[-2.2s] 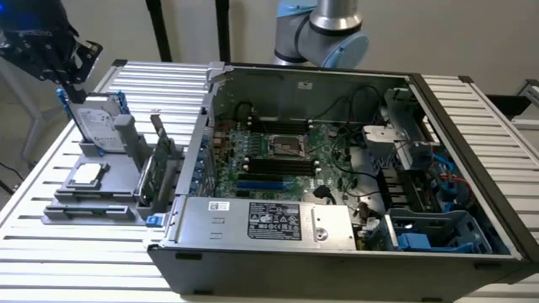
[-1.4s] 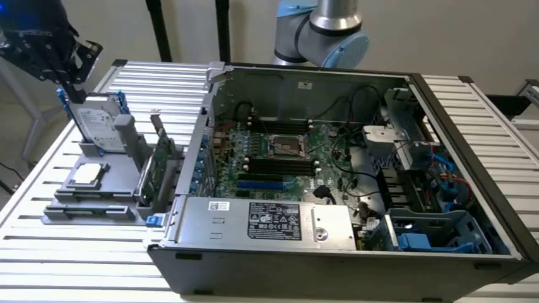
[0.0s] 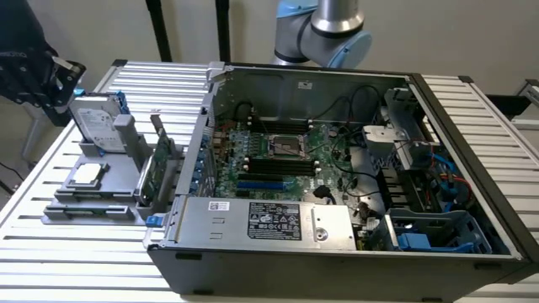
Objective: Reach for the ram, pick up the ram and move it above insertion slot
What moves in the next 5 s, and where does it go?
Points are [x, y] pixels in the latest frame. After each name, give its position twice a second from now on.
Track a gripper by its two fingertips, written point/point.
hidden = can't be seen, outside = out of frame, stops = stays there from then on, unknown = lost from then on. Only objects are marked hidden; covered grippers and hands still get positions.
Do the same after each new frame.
gripper: [69, 120]/[68, 120] [61, 131]/[61, 131] [57, 138]/[57, 138] stops

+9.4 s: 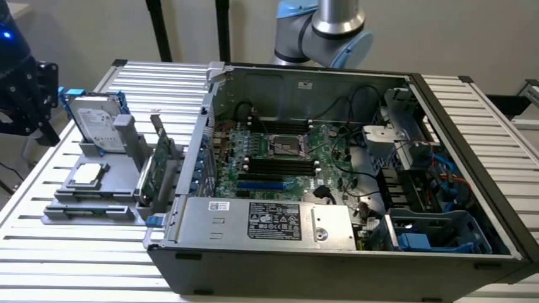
gripper: [53, 143]/[53, 144] [54, 145]/[54, 145] [55, 146]/[55, 147] [55, 147]/[55, 147] [57, 145]/[54, 150] [60, 143]/[53, 157] [63, 147]/[56, 161] [66, 151]/[59, 165] [69, 156]/[62, 170] [71, 161]/[64, 175] [72, 166]/[66, 181]

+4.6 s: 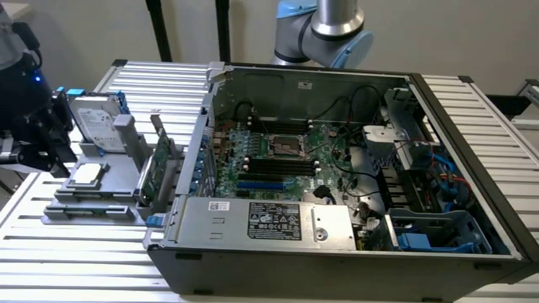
gripper: [71, 162]/[64, 176] [72, 167]/[66, 182] [74, 173]/[67, 188] [75, 179]/[69, 193] [77, 183]/[71, 198] [80, 187]/[73, 201] [82, 190]/[76, 205] [84, 194]/[78, 208] [86, 197]/[81, 211] [89, 200]/[83, 214] [91, 202]/[85, 217]

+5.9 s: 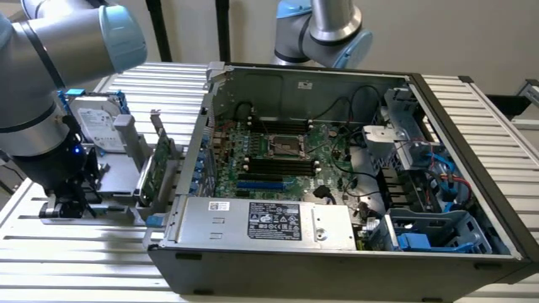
green RAM stick: [88, 211] [88, 211] [88, 211] [88, 211] [88, 211] [88, 211] [88, 211] [88, 210] [84, 205] [79, 199] [71, 192]
gripper: [95, 205]/[90, 219] [94, 206]/[89, 220] [95, 206]/[89, 219] [95, 206]/[90, 219] [95, 207]/[90, 218] [93, 211]/[92, 214] [93, 211]/[92, 213] [93, 211]/[92, 213] [91, 208]/[90, 210] [86, 202]/[86, 204] [81, 194]/[80, 196]

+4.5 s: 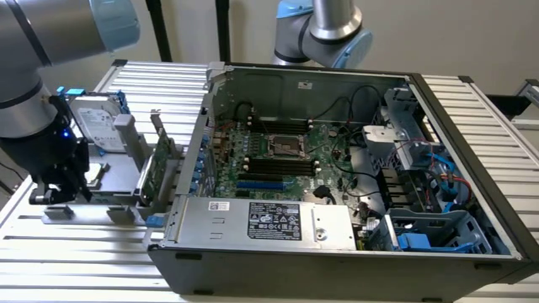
green RAM stick: [79, 199] [71, 192] [71, 184] [73, 176] [80, 166] [86, 156] [94, 145] [102, 137] [112, 133] [126, 131] [141, 129]
gripper: [86, 202]/[86, 204] [81, 194]/[80, 196] [77, 186]/[76, 188] [80, 177]/[79, 179] [87, 168]/[86, 170] [96, 158]/[95, 160] [105, 147]/[105, 149] [114, 138]/[114, 140] [125, 132]/[124, 134] [138, 130]/[138, 131] [154, 128]/[154, 130]

